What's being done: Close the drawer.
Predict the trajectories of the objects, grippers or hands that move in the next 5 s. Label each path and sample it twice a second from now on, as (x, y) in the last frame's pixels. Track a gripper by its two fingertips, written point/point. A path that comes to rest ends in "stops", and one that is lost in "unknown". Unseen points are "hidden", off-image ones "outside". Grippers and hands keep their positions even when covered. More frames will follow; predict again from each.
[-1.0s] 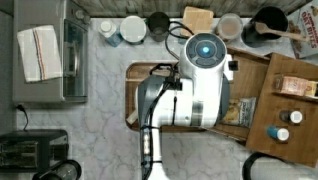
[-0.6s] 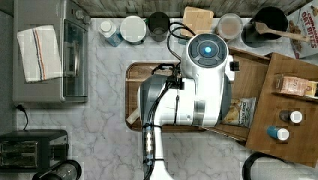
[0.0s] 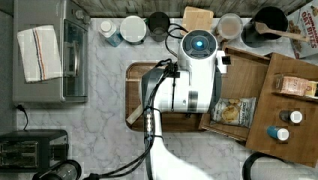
wooden drawer with black handle: (237, 94) (237, 94) (237, 94) (237, 94) (237, 94) (237, 94) (242, 96) (254, 99) (266, 103) (276, 105) (276, 105)
gripper: (192, 81)/(188, 78) (185, 78)/(182, 76) (188, 73)/(185, 71) (187, 75)/(184, 74) (187, 78)/(183, 77) (191, 76)/(187, 74) (204, 78)/(200, 77) (223, 83)/(219, 82) (246, 90)/(242, 89) stops

